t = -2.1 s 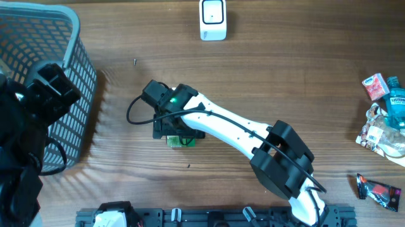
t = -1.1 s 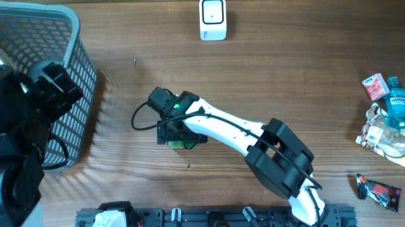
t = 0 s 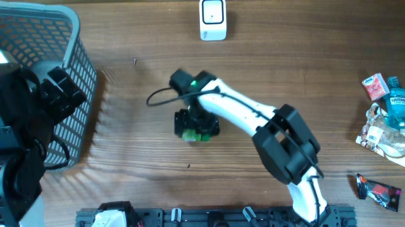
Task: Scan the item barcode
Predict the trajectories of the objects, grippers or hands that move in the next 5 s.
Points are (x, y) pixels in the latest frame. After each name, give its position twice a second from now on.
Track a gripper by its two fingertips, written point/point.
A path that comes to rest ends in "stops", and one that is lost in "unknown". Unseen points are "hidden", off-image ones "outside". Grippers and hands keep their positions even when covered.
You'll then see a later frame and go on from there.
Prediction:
small green box: (196, 131) (200, 111) (204, 93) hidden hidden hidden (213, 11) (213, 13) hidden hidden (374, 101)
robot's right gripper: (181, 136)/(206, 137) (189, 98)/(209, 114) (182, 80)/(200, 93) (190, 9)/(213, 8) (195, 4)/(218, 0) (200, 1)/outside (201, 7)/(224, 4) (201, 5)/outside (262, 32)/(289, 37) (356, 87)/(376, 104) outside

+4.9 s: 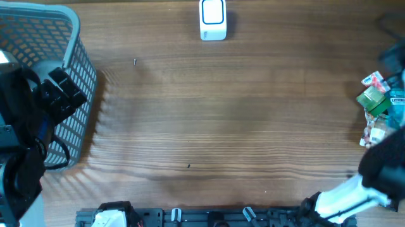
robot's left gripper: (25, 103)/(67, 76) (10, 68)/(52, 38) outside/(22, 19) outside/(17, 196) outside/(38, 218) outside/(35, 192) (39, 123)/(86, 119) (67, 116)/(105, 110) (81, 116)/(116, 111) (89, 120)/(121, 114) (93, 124)/(124, 118)
robot's right gripper: (399, 55)/outside outside outside outside outside (373, 137)/outside (322, 103)/(362, 101) (307, 107)/(340, 108) (298, 114)/(327, 119) (301, 113)/(332, 116) (301, 113)/(332, 116)

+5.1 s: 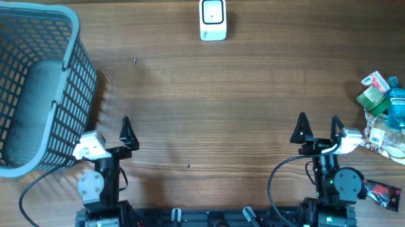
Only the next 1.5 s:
robot's left gripper: (94, 124)/(125, 118) (104, 122)/(135, 119) stops

